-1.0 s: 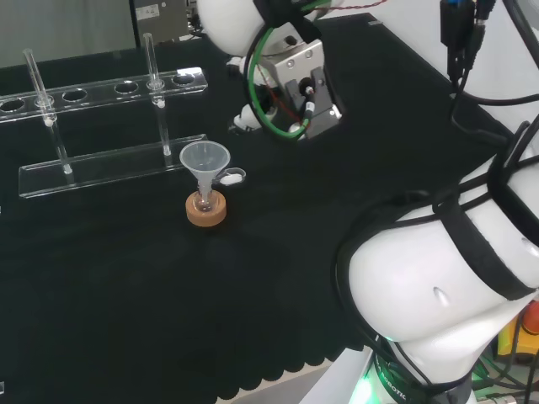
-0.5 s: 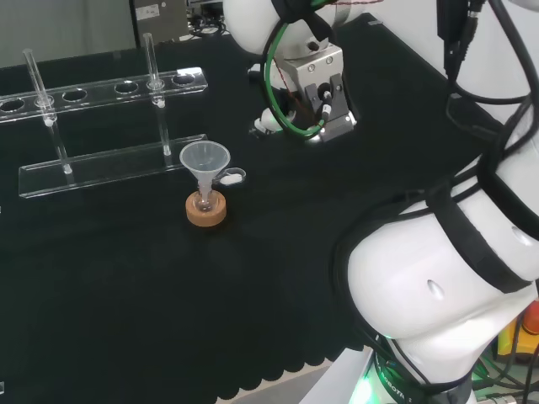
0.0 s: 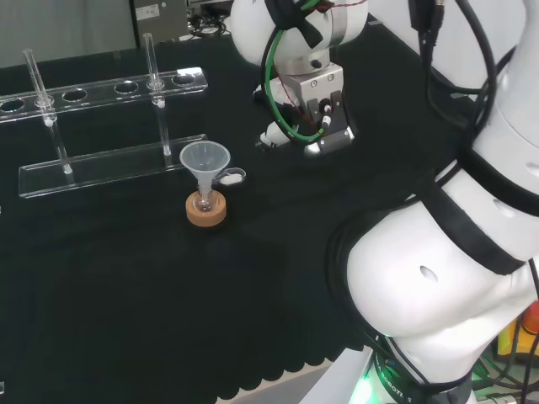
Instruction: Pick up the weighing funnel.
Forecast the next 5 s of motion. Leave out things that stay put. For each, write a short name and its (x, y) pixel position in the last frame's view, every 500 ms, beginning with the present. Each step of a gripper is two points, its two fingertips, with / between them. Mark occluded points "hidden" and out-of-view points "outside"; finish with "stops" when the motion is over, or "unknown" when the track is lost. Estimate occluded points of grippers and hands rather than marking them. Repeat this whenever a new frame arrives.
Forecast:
robot gripper: (259, 146)/(256, 98) (253, 162)/(251, 119) (244, 166)/(241, 126) (238, 172)/(236, 133) (232, 178)/(231, 141) (228, 183)/(227, 148) (227, 184)/(226, 151) (225, 186)/(225, 154) (225, 187)/(226, 158) (224, 187)/(227, 161) (224, 188)/(228, 165)

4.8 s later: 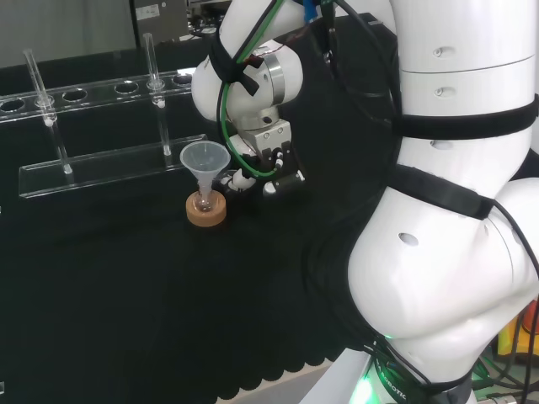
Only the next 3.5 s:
small glass weighing funnel: (229, 178) (228, 178) (227, 178) (226, 179) (230, 172) (237, 163) (252, 150) (264, 141)
robot gripper: (224, 188)/(227, 163) (225, 189)/(229, 168) (225, 189)/(228, 173) (225, 188)/(229, 174) (231, 180)/(235, 167) (240, 171)/(242, 158) (256, 159)/(259, 145) (272, 150)/(274, 135)

